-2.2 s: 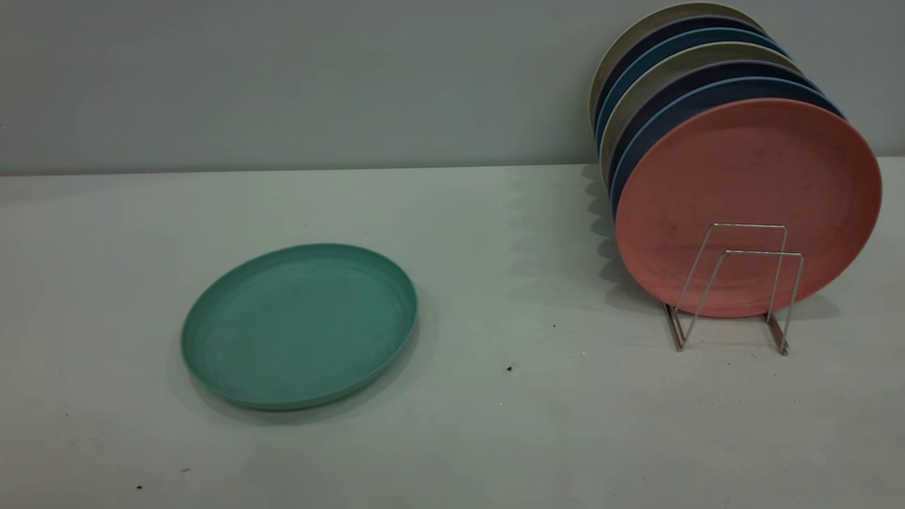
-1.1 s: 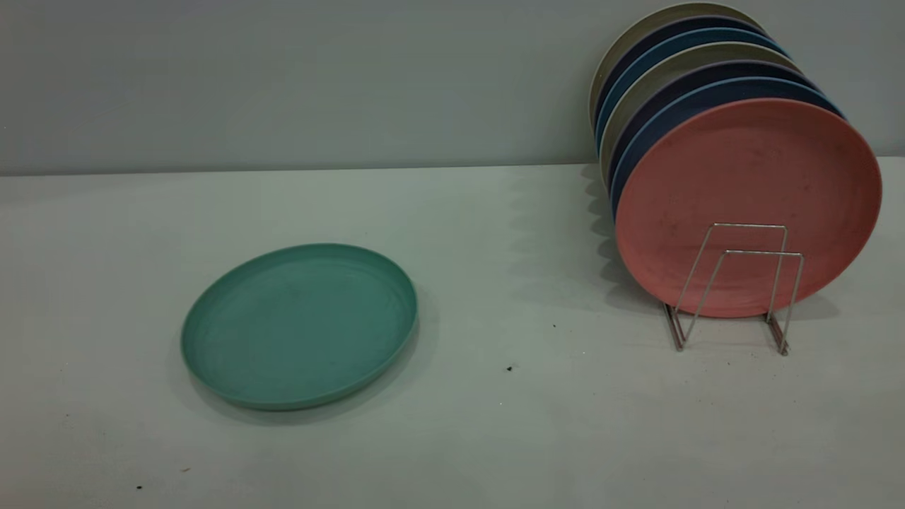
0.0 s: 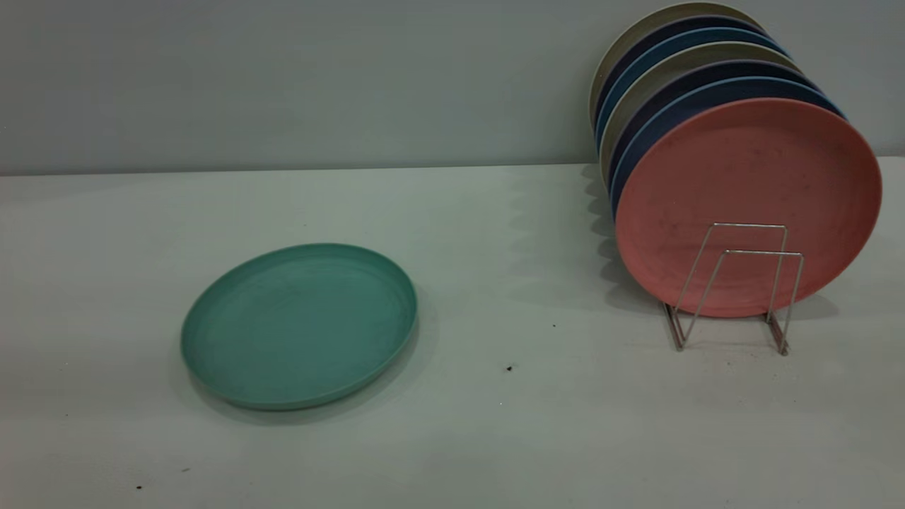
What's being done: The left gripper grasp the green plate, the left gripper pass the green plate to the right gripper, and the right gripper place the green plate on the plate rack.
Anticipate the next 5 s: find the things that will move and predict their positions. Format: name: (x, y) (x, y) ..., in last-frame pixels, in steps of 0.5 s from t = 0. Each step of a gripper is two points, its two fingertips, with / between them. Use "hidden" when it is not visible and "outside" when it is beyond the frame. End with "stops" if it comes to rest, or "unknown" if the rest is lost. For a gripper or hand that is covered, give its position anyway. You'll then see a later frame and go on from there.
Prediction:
green plate: (300, 327) (300, 327) (300, 327) (300, 327) (299, 305) (297, 261) (399, 260) (530, 271) (552, 259) (560, 245) (647, 204)
robot's left gripper: outside (137, 212)/(177, 194) (64, 288)/(94, 255) (147, 376)/(170, 341) (205, 356)/(218, 339) (195, 289)/(196, 288) (319, 267)/(320, 266) (411, 279)/(412, 278) (431, 268)/(434, 265) (344, 241)/(357, 186) (171, 326)/(195, 293)
robot's right gripper: outside outside (896, 159)/outside (894, 149)/outside (875, 180)/outside (813, 232)/(864, 235) (679, 231)/(713, 244) (654, 255)/(686, 269) (669, 273)/(674, 275) (659, 265)/(661, 266) (766, 206)/(767, 204)

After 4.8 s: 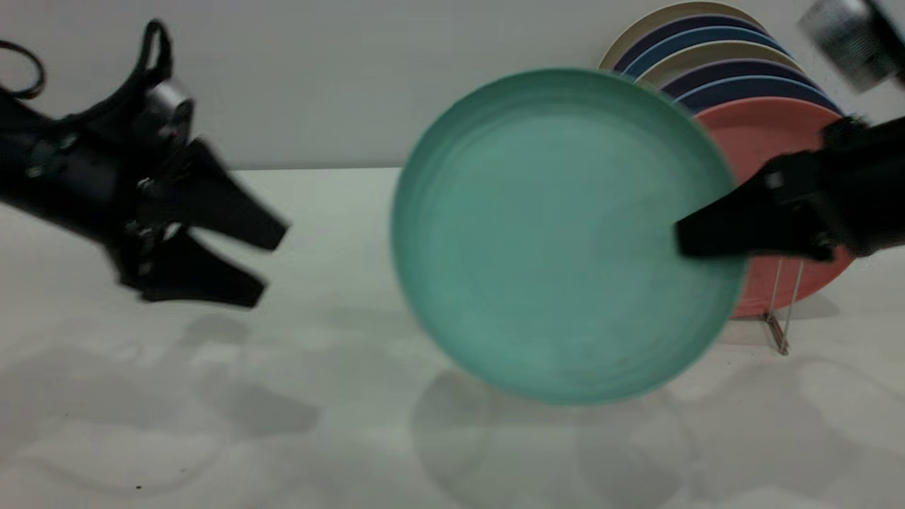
green plate: (570, 236) (730, 168) (812, 112) (819, 107) (818, 129) (808, 171) (779, 227) (766, 233) stops
robot's left gripper: (253, 297)/(272, 242) (124, 312)/(153, 290) (121, 307)/(151, 287) (122, 306)/(153, 286) (123, 304)/(155, 284) (123, 304)/(155, 284) (125, 301)/(157, 282) outside/(2, 196) outside outside outside
robot's right gripper: (691, 237)/(693, 237) (838, 112)/(838, 108) outside (892, 26)/(893, 22) (888, 37)/(889, 31) (864, 66)/(869, 40) (804, 91)/(810, 70) (863, 70)/(889, 77) outside outside outside

